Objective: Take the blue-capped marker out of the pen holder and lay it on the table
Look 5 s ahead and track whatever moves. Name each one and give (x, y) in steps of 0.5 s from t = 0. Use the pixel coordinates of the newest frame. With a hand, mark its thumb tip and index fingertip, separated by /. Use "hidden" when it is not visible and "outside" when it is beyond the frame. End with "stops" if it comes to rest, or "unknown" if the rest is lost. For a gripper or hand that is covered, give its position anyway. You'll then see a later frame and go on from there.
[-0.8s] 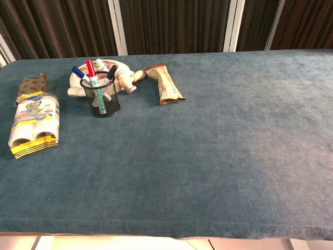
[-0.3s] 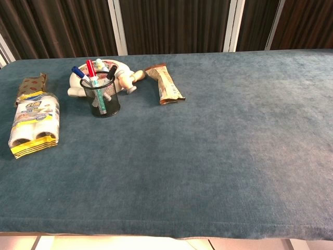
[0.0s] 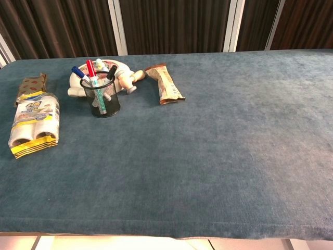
blue-capped white marker: (92, 83) (92, 83) (92, 82) (92, 82) (92, 82) (87, 74) (86, 49) (128, 55) (151, 94) (144, 128) (146, 127)
five-fingered robot hand: outside (56, 61)/(68, 36) (82, 80)/(91, 56) (79, 77)/(83, 60) (79, 73)/(80, 63) (73, 62)/(75, 52) (69, 35)/(70, 24) (115, 42)/(116, 32) (146, 68)/(150, 40) (123, 78)/(130, 25) (28, 64)/(35, 10)

